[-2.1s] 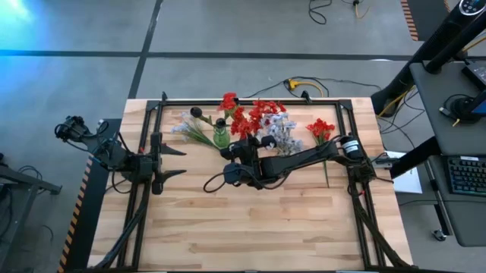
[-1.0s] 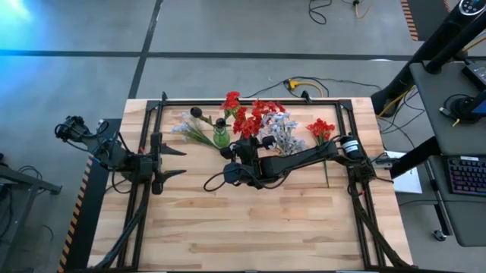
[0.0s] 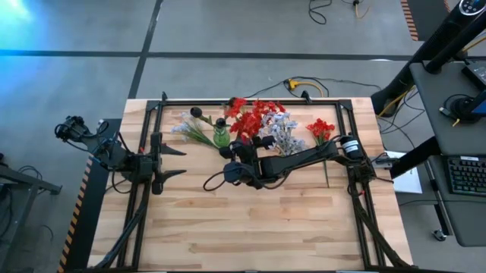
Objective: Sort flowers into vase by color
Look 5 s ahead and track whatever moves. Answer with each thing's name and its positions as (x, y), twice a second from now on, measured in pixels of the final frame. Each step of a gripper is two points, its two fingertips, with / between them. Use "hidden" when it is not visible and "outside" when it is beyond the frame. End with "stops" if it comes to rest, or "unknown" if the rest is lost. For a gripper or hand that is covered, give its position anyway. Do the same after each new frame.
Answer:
robot's left gripper: (186, 156)/(186, 170) (186, 156)/(186, 170) (186, 156)/(186, 170) (186, 156)/(187, 170) (187, 156)/(187, 171) (187, 156)/(187, 171) (187, 156)/(187, 171) (189, 158)/(189, 173) (193, 161)/(192, 176) (194, 167)/(194, 180) (200, 173)/(199, 186)
robot's right gripper: (241, 126)/(248, 125) (239, 127)/(249, 125) (236, 127)/(246, 124) (233, 128)/(247, 123) (231, 129)/(248, 123) (232, 130)/(249, 124) (230, 136)/(247, 129) (222, 159)/(238, 147) (227, 197)/(240, 182) (225, 205)/(235, 191) (236, 179)/(245, 169)

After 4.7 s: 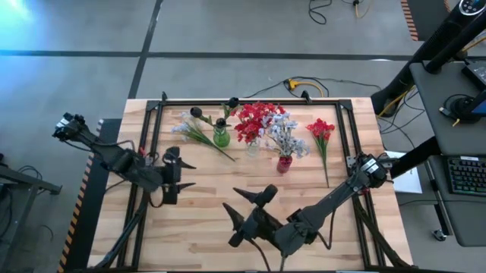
robot's left gripper: (196, 169)/(195, 183) (199, 173)/(199, 185) (199, 175)/(197, 187) (197, 170)/(195, 177) (194, 158)/(193, 161) (191, 149)/(190, 151) (198, 152)/(197, 157) (199, 144)/(199, 152) (194, 142)/(196, 150) (187, 148)/(191, 155) (189, 143)/(193, 150)
robot's right gripper: (225, 201)/(234, 187) (239, 174)/(247, 165) (256, 149)/(264, 138) (272, 139)/(281, 126) (270, 141)/(279, 127) (270, 141)/(279, 127) (270, 141)/(279, 128) (276, 157)/(285, 143) (277, 161)/(286, 146) stops

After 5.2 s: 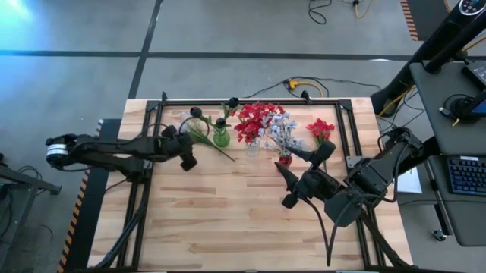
robot's left gripper: (188, 141)/(192, 147) (185, 135)/(191, 140) (185, 134)/(190, 138) (190, 137)/(193, 142) (192, 137)/(195, 141) (197, 139)/(199, 144) (195, 135)/(197, 140) (197, 135)/(198, 140) (187, 136)/(189, 141) stops

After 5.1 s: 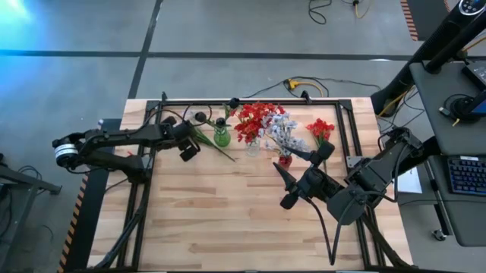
robot's left gripper: (185, 135)/(187, 139) (183, 131)/(186, 135) (169, 125)/(172, 128) (161, 122)/(163, 125) (150, 108)/(153, 110) (143, 115)/(145, 117) (151, 143)/(153, 145) (161, 150)/(162, 153) (169, 153)/(169, 156) (182, 155)/(182, 158) (178, 154)/(178, 158)
robot's right gripper: (274, 162)/(284, 147) (274, 162)/(284, 147) (271, 165)/(280, 151) (271, 165)/(280, 151) (271, 165)/(280, 151) (259, 182)/(267, 167) (248, 209)/(253, 195) (234, 199)/(242, 189) (221, 182)/(231, 176) (223, 179)/(232, 174) (216, 176)/(225, 173)

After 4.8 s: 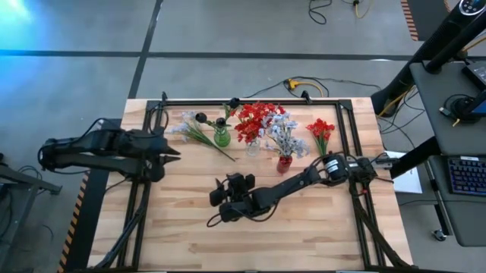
robot's right gripper: (217, 178)/(226, 174) (216, 167)/(225, 165) (224, 164)/(233, 162) (225, 162)/(235, 160) (227, 160)/(236, 158) (227, 161)/(236, 159) (226, 166)/(235, 163) (225, 171)/(234, 168) (225, 163)/(234, 160) (226, 160)/(235, 157) (228, 160)/(237, 157)

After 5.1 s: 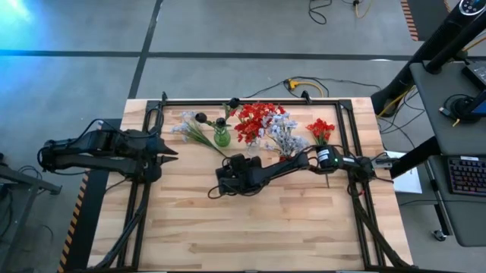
robot's left gripper: (178, 155)/(178, 158) (179, 163)/(179, 166) (186, 170)/(186, 173) (194, 159)/(195, 161) (192, 160)/(192, 163) (183, 162)/(184, 165) (187, 144)/(187, 144) (188, 140)/(189, 140) (187, 133)/(191, 137) (185, 132)/(191, 138) (183, 135)/(188, 142)
robot's right gripper: (229, 159)/(238, 156) (224, 167)/(233, 162) (230, 180)/(237, 171) (248, 184)/(256, 173) (256, 184)/(263, 172) (266, 176)/(273, 164) (273, 187)/(276, 173) (283, 184)/(286, 170) stops

